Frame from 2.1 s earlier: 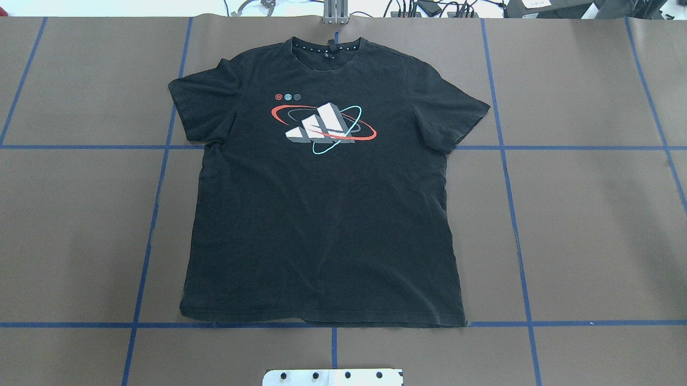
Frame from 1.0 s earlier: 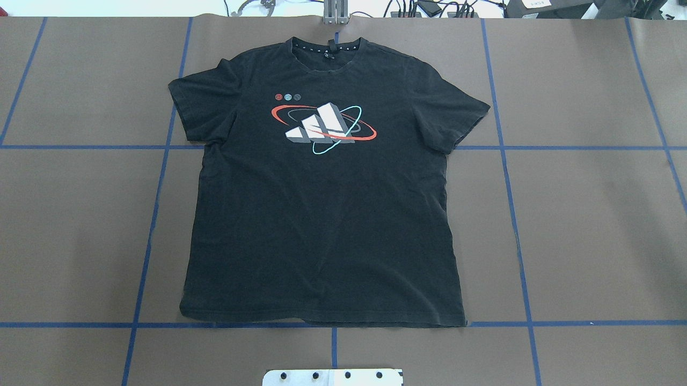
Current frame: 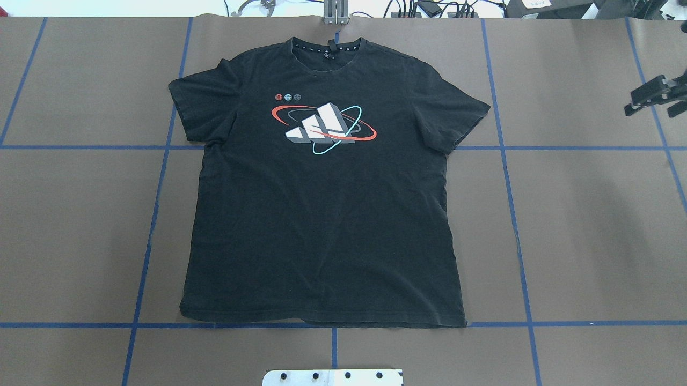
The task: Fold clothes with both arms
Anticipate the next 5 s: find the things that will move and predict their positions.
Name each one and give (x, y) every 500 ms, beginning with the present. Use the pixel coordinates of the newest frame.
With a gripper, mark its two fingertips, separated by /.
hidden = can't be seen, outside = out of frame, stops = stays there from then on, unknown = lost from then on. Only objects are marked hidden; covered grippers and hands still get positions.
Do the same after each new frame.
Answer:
robot's right gripper: (630, 114)/(670, 114) (529, 84)/(564, 90) (484, 87)/(519, 93) (477, 94)/(508, 99) (474, 101)/(503, 105) (473, 107)/(499, 111) (476, 111)/(497, 113) (487, 113)/(487, 113) (474, 90)/(474, 90) (421, 86)/(421, 86) (397, 84)/(397, 84)

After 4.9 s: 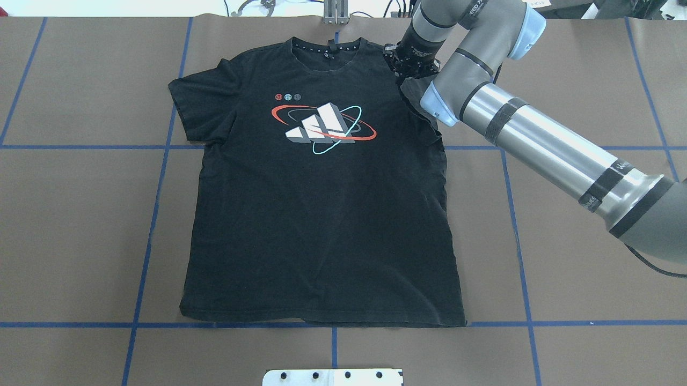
robot's left gripper: outside outside (22, 45)/(54, 58) (134, 46)/(163, 55) (150, 60)/(176, 67) (156, 73)/(181, 79) (164, 78)/(183, 83) (167, 81)/(183, 85) (169, 83)/(180, 86) (169, 76)/(169, 76) (178, 52)/(178, 52)
robot's right gripper: (399, 83)/(399, 83) (382, 90)/(391, 92) (369, 82)/(402, 91) (411, 96)/(446, 106) (429, 99)/(464, 109) stops

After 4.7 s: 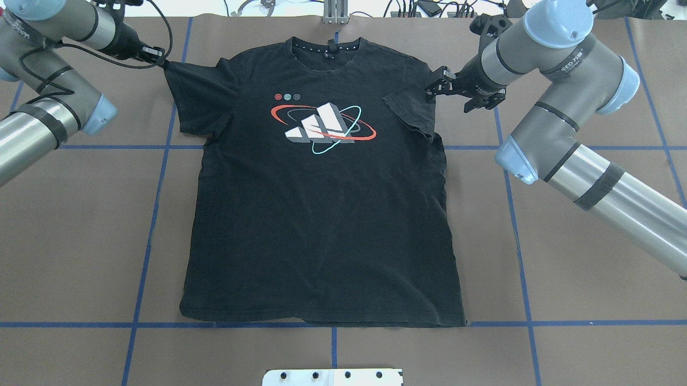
robot's left gripper: (168, 67)/(168, 67) (191, 50)/(191, 50) (253, 70)/(253, 70) (267, 72)/(267, 71) (263, 67)/(280, 65) (240, 77)/(274, 73) (216, 89)/(249, 87) (207, 75)/(242, 70) (204, 71)/(239, 65) (193, 75)/(228, 68) (191, 76)/(226, 69)
robot's right gripper: (428, 99)/(463, 109) (429, 100)/(464, 110) (431, 102)/(466, 112) (433, 104)/(467, 114) (428, 104)/(462, 115) (413, 120)/(446, 140) (438, 203)/(472, 229) (435, 264)/(468, 290) (447, 292)/(479, 315) (445, 309)/(475, 329) (449, 318)/(474, 333)

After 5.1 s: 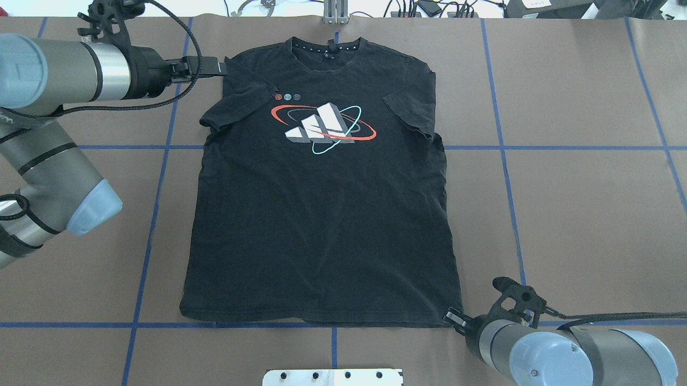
black printed T-shirt: (324, 188) (324, 188) (324, 188) (330, 193) (334, 200) (338, 206) stops
robot's left gripper: (190, 76)/(225, 69) (190, 76)/(225, 70) (195, 82)/(229, 73) (194, 164)/(228, 151) (177, 259)/(212, 247) (188, 316)/(220, 305) (192, 330)/(218, 321) (189, 331)/(215, 321) (191, 330)/(211, 322) (199, 327)/(205, 325) (199, 329)/(199, 329)
robot's right gripper: (449, 318)/(473, 333) (460, 325)/(460, 325) (461, 326)/(461, 326) (479, 329)/(479, 330) (487, 344)/(488, 344) (487, 352)/(487, 352) stops

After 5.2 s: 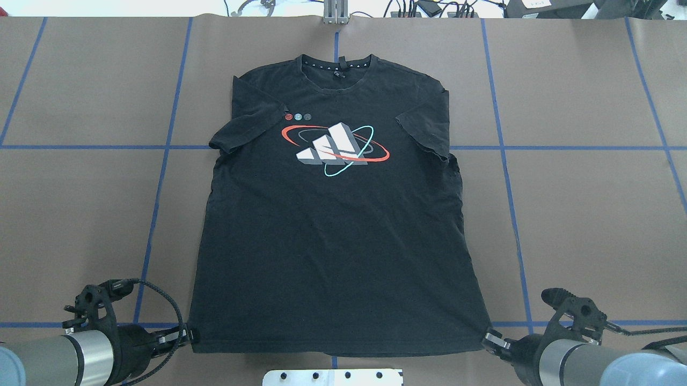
black printed T-shirt: (337, 213) (338, 179) (337, 155) (336, 143) (335, 134) (333, 127) stops
robot's left gripper: (197, 332)/(198, 332) (218, 258)/(219, 258) (205, 171)/(206, 170) (195, 122)/(196, 122) (212, 82)/(213, 82) (212, 72)/(213, 71) (217, 66)/(218, 66) (215, 66)/(216, 66) (208, 65)/(218, 62) (196, 55)/(224, 46) (196, 50)/(226, 41)
robot's right gripper: (491, 347)/(491, 347) (504, 280)/(504, 280) (493, 204)/(493, 204) (493, 150)/(493, 150) (473, 102)/(473, 102) (464, 75)/(464, 76) (455, 73)/(455, 73) (455, 72)/(455, 72) (445, 70)/(452, 75) (433, 75)/(453, 92) (430, 137)/(452, 156)

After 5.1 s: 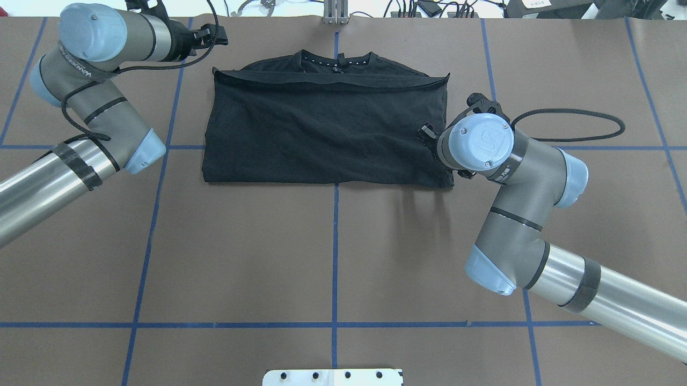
black printed T-shirt: (330, 123) (330, 123) (330, 123) (332, 127) (343, 146) (358, 184) (371, 219) stops
robot's left gripper: (196, 50)/(226, 40) (195, 49)/(224, 40) (194, 49)/(223, 39) (193, 49)/(222, 39) (192, 49)/(221, 39) (191, 51)/(220, 41) (193, 58)/(223, 48) (203, 105)/(232, 95) (223, 161)/(252, 154) (224, 182)/(246, 177) (227, 182)/(246, 178)
robot's right gripper: (428, 143)/(451, 162) (433, 158)/(454, 175) (437, 165)/(446, 173) (445, 173)/(446, 173) (449, 224)/(450, 224) (439, 311)/(440, 312) (438, 348)/(455, 365) (453, 305)/(491, 346) (471, 244)/(510, 283) (473, 225)/(513, 263) (473, 223)/(513, 261)

